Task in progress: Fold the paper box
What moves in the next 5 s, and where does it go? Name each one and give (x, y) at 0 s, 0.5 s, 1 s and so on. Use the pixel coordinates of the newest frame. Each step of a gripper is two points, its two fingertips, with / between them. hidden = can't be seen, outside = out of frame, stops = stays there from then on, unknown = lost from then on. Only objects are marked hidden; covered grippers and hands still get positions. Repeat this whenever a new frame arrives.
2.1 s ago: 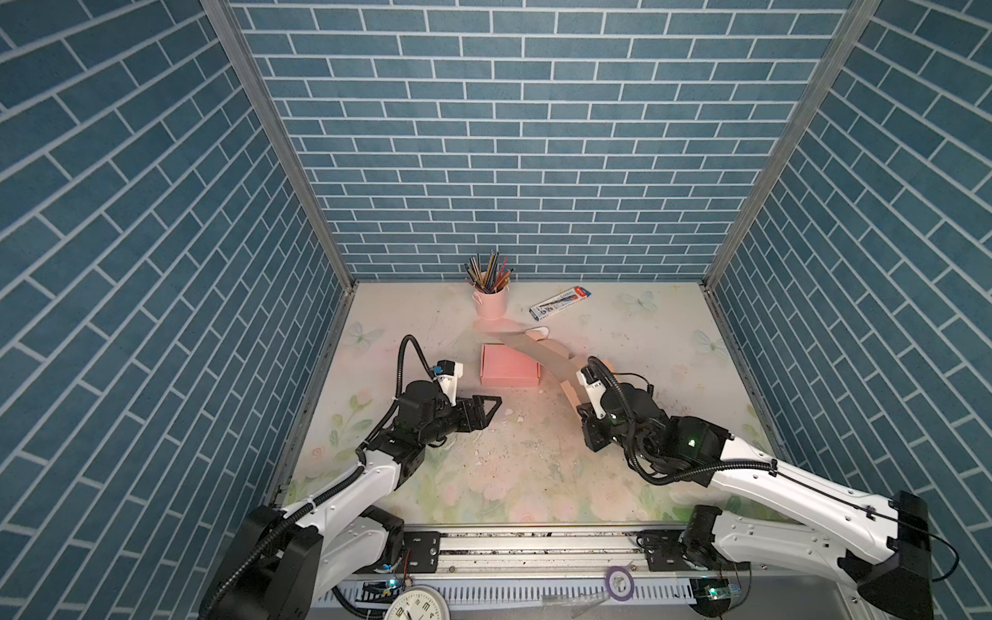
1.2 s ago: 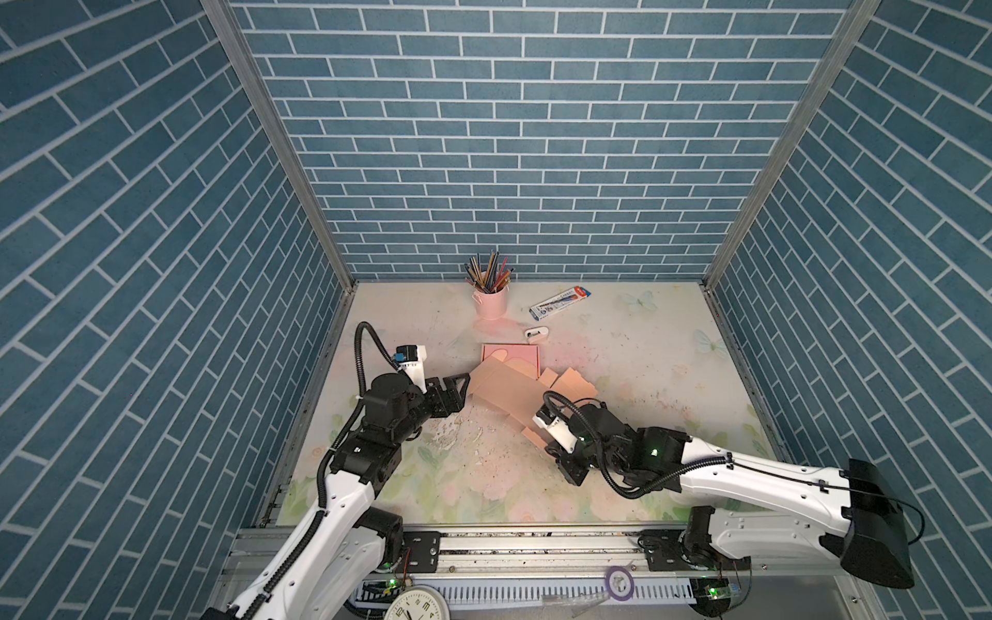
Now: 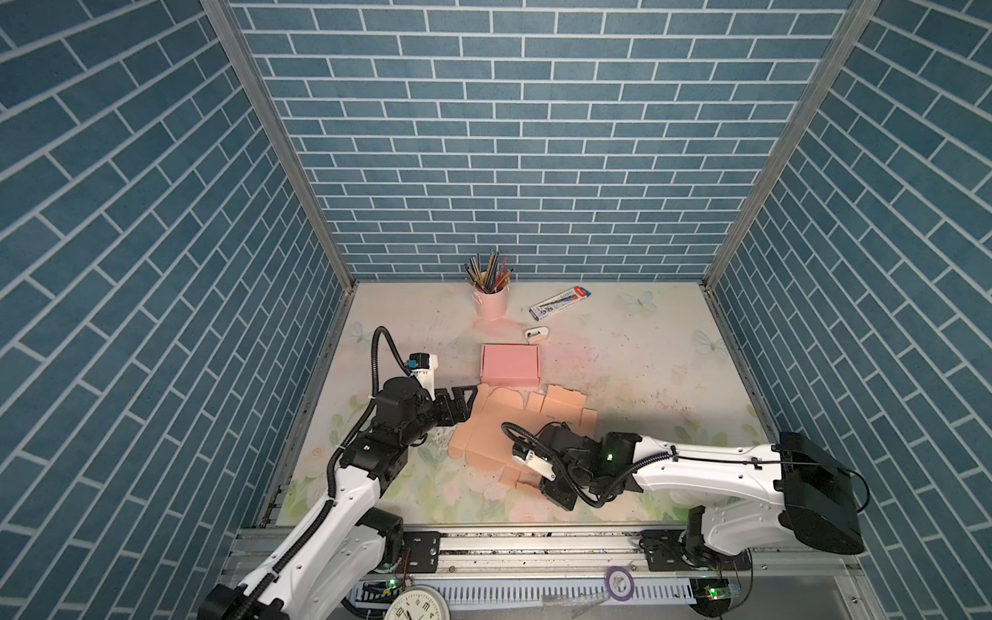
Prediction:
robot's left gripper: (448, 391)/(476, 389) (469, 397)/(494, 398) (481, 403)/(495, 403) (482, 393)/(491, 392) (485, 386)/(492, 385) (485, 378)/(492, 378) (481, 377)/(488, 376) (480, 370)/(490, 370) (494, 423)/(509, 428) (508, 455)/(525, 465) (513, 478)/(530, 489)
robot's right gripper: (541, 489)/(544, 481) (532, 453)/(537, 448) (542, 412)/(542, 412) (534, 389)/(534, 389) (533, 381)/(533, 381) (533, 374)/(534, 374) (536, 374)/(536, 374) (549, 406)/(558, 403) (568, 447)/(588, 443) (579, 464)/(601, 464) (579, 455)/(598, 457)

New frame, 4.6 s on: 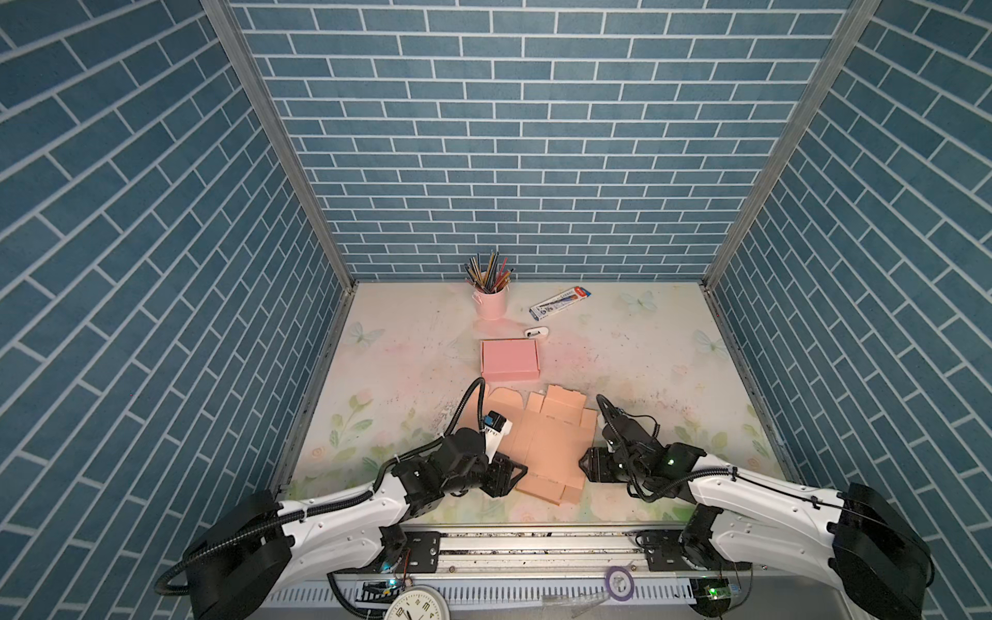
robot's left gripper: (510, 460)/(527, 471) (515, 482)/(531, 493) (525, 495)/(541, 507) (530, 492)/(546, 504) (512, 460)/(529, 467) (515, 463)/(530, 470) stops
robot's right gripper: (580, 464)/(601, 464) (579, 454)/(596, 456) (577, 446)/(591, 447) (577, 443)/(593, 445) (582, 449)/(599, 451) (577, 447)/(591, 449) (575, 444)/(586, 446) (572, 439)/(579, 440) stops

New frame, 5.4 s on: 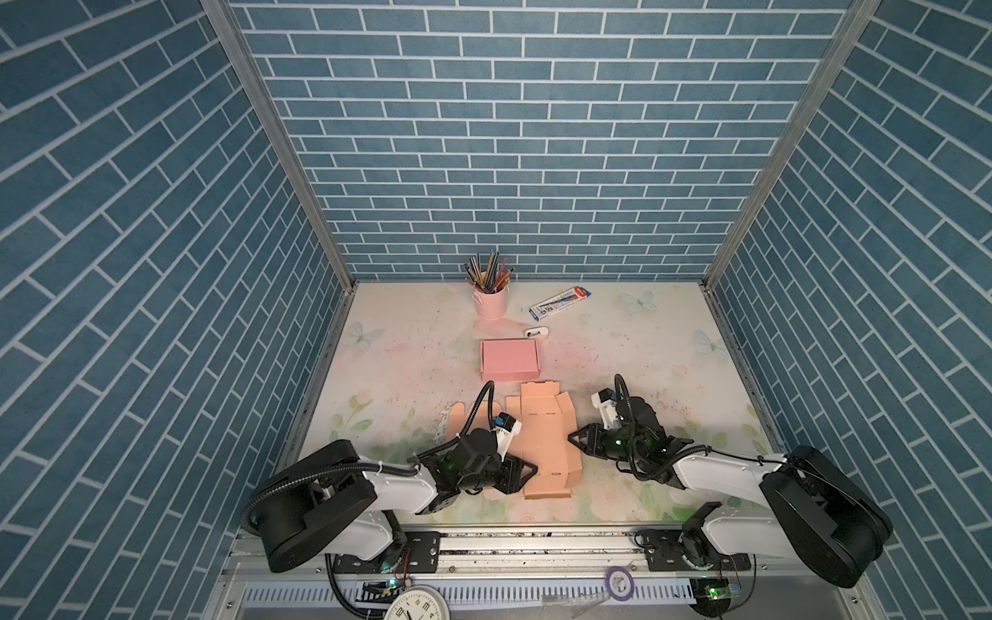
robot's left gripper: (523, 464)/(536, 471) (518, 464)/(532, 471) (506, 456)/(520, 461) (507, 454)/(522, 460) (505, 456)/(519, 462) (516, 424)/(526, 428) (529, 387)/(530, 388) (538, 375)/(539, 375) (544, 378)/(546, 379) (545, 384)/(548, 386) (548, 397)/(551, 399)
robot's right gripper: (569, 437)/(574, 439) (574, 434)/(574, 434) (583, 431)/(584, 432) (576, 429)/(582, 430) (580, 431)/(580, 431) (575, 418)/(575, 418) stops

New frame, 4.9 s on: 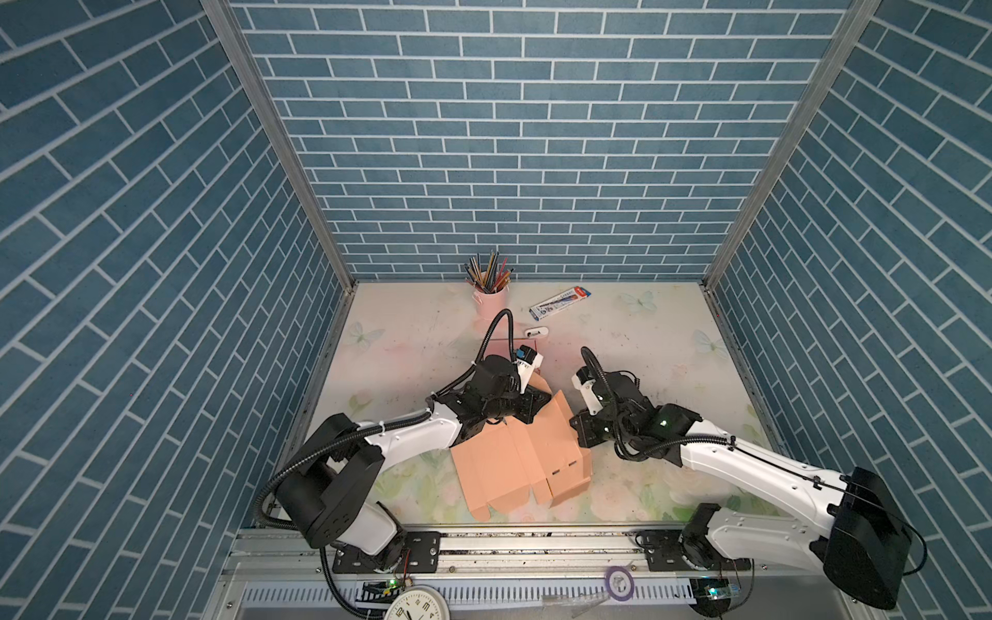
robot's left gripper: (548, 396)/(551, 398) (526, 403)/(531, 404) (500, 397)/(520, 401) (504, 406)/(524, 412) (509, 414)/(527, 420) (517, 429)/(533, 436) (508, 408)/(523, 413) (473, 380)/(487, 378) (491, 385)/(505, 384) (493, 393)/(506, 393) (498, 400)/(511, 401)
robot's right gripper: (571, 423)/(571, 423) (574, 425)/(575, 425) (575, 426)/(575, 425) (574, 425)/(575, 425) (575, 425)/(575, 425) (575, 426)/(576, 426) (571, 421)/(571, 421) (565, 418)/(565, 418) (558, 416)/(559, 415) (552, 413)/(552, 413) (553, 408)/(553, 408)

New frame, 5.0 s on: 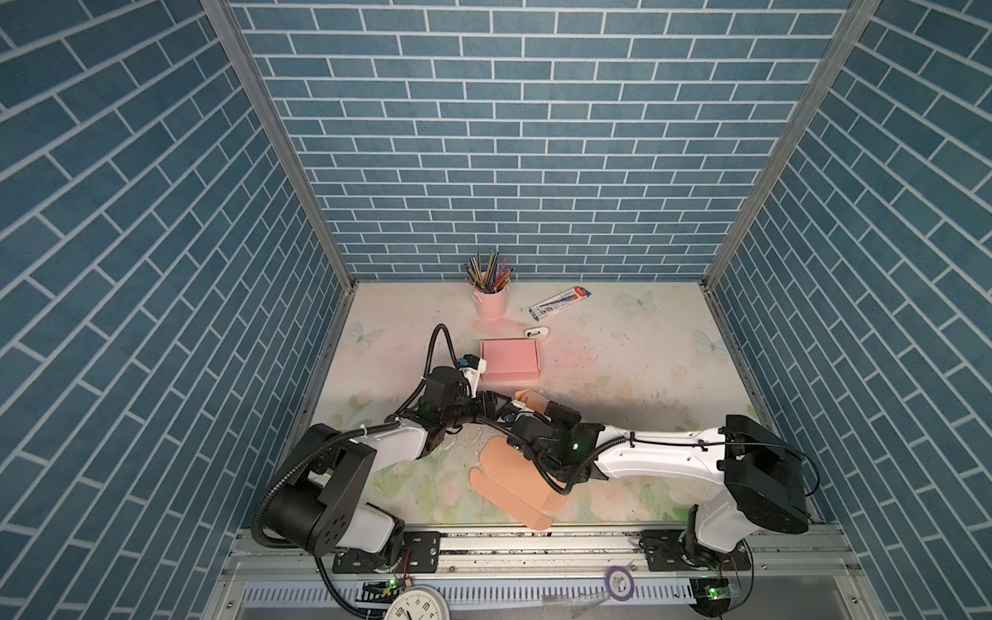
robot's left gripper: (498, 400)/(511, 401) (501, 418)/(514, 420) (502, 425)/(515, 430) (503, 427)/(518, 433) (506, 425)/(518, 431) (510, 424)/(519, 429) (508, 423)/(516, 426) (510, 421)/(519, 426) stops
robot's right gripper: (553, 408)/(553, 408) (553, 412)/(553, 411) (550, 414)/(550, 413) (545, 421)/(545, 420) (544, 423)/(544, 422) (545, 423)/(545, 423) (546, 424)/(546, 424) (548, 425)/(548, 425) (542, 430)/(544, 426) (534, 431)/(543, 418) (543, 408)/(555, 401)

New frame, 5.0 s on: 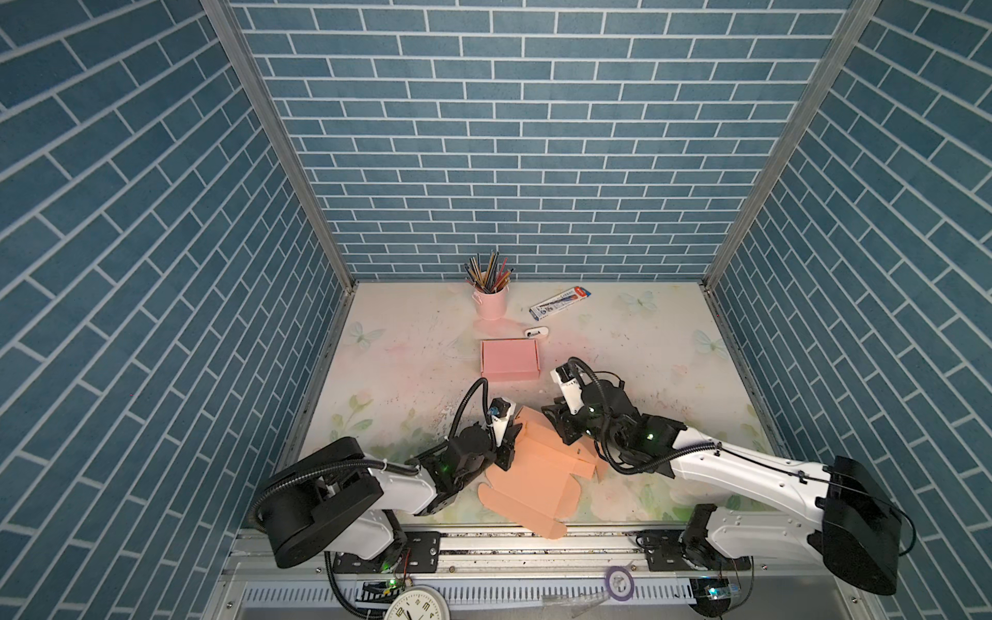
robot's right gripper: (543, 408)/(555, 401) (535, 415)/(544, 411) (529, 423)/(537, 419) (530, 423)/(537, 420) (532, 423)/(539, 420) (533, 422)/(541, 419) (536, 419)/(543, 416) (542, 417)/(549, 415) (545, 418)/(552, 416) (546, 419)/(554, 417) (559, 418)/(565, 415)

